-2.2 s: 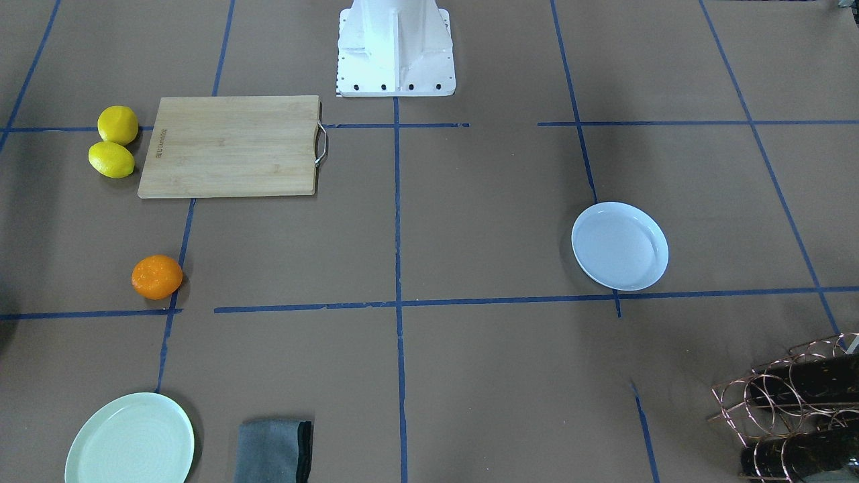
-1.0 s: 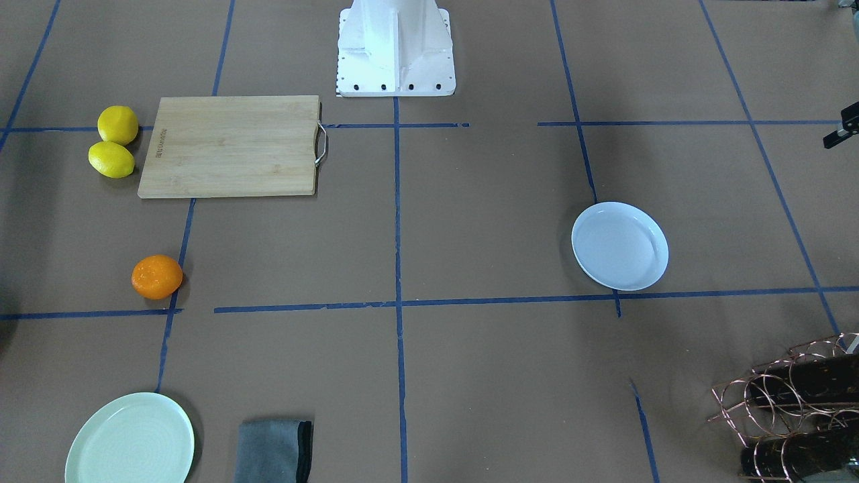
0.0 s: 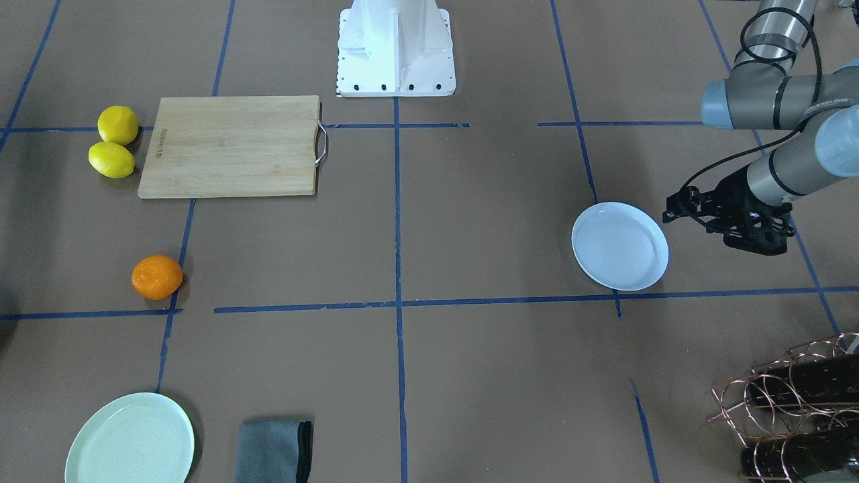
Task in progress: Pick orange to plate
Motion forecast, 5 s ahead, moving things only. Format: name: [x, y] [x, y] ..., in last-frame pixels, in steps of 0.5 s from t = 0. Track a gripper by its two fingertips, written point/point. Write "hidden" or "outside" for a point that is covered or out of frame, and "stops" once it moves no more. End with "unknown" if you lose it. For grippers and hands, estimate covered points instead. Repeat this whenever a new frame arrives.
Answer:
pale blue plate: [620, 246] [620, 246] [616, 241] [612, 236] [575, 236] [481, 243] [401, 249] [397, 254] stops
robot's left gripper: [694, 235]/[655, 226] [682, 243]/[645, 236] [674, 246]/[645, 240] [660, 245]/[644, 242] [632, 248]/[631, 248] [518, 242]/[517, 242] [441, 248]/[440, 248] [438, 251]/[433, 250] [474, 239]/[435, 235] [481, 235]/[440, 230] [479, 234]/[438, 228]
robot's right gripper: outside outside outside outside outside outside outside outside [25, 234]/outside [126, 271]/[70, 286] [147, 284]/[96, 292]

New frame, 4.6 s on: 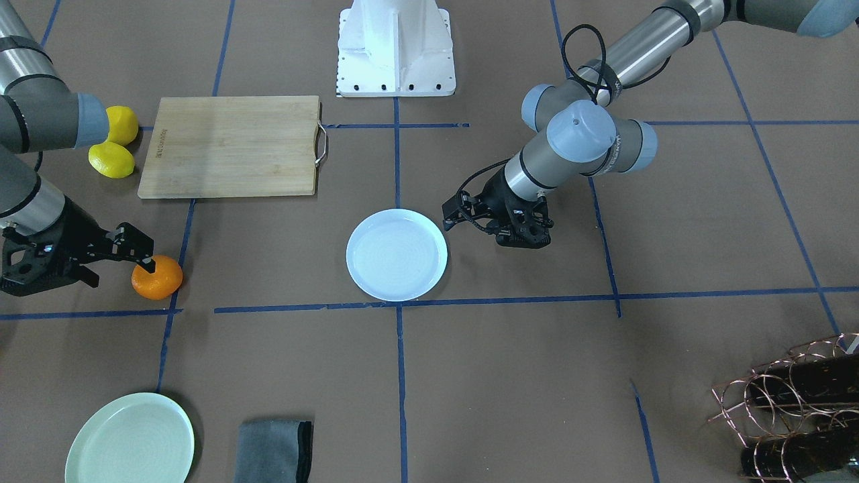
orange: [157, 276] [157, 276] [157, 276] [157, 276] [157, 276] [159, 276] [177, 273] [288, 248] [355, 237] [370, 242] [384, 247]
robot's left gripper: [480, 235]/[440, 230] [479, 234]/[438, 228] [479, 234]/[438, 228] [480, 234]/[439, 228] [480, 233]/[439, 228] [480, 233]/[439, 227] [480, 230]/[439, 223] [492, 218]/[451, 209] stops
robot's right gripper: [136, 276]/[79, 289] [148, 284]/[100, 292] [154, 283]/[104, 291] [163, 279]/[107, 288] [164, 280]/[110, 289] [165, 283]/[120, 290] [195, 276]/[150, 284] [315, 248]/[274, 252] [381, 243]/[342, 241] [399, 255]/[360, 250] [399, 259]/[361, 253]

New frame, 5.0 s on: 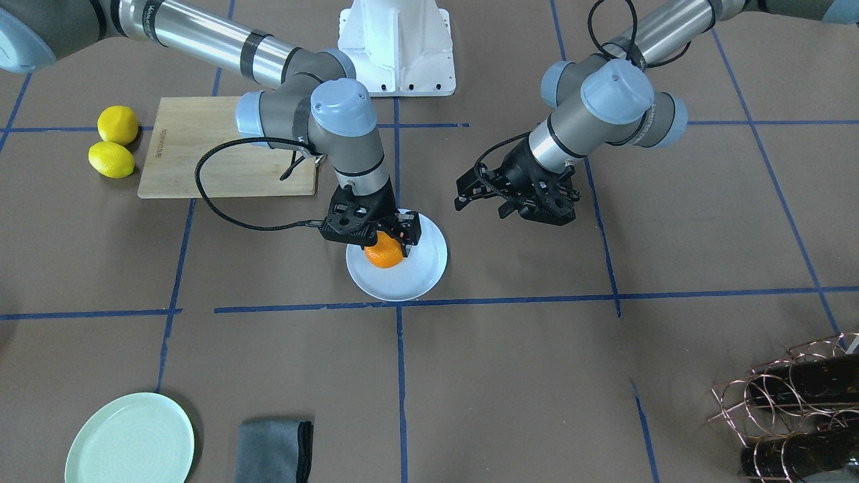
robot's left gripper: [493, 218]/[452, 209] [493, 218]/[452, 209] [494, 218]/[453, 209] [501, 215]/[461, 206] [537, 217]/[497, 206] [644, 220]/[601, 201] [805, 203]/[756, 181] outside outside outside outside
robot's right gripper: [400, 259]/[361, 253] [404, 262]/[366, 256] [410, 261]/[364, 254] [399, 244]/[351, 239] [234, 221]/[181, 222] [2, 226]/outside outside outside outside outside outside

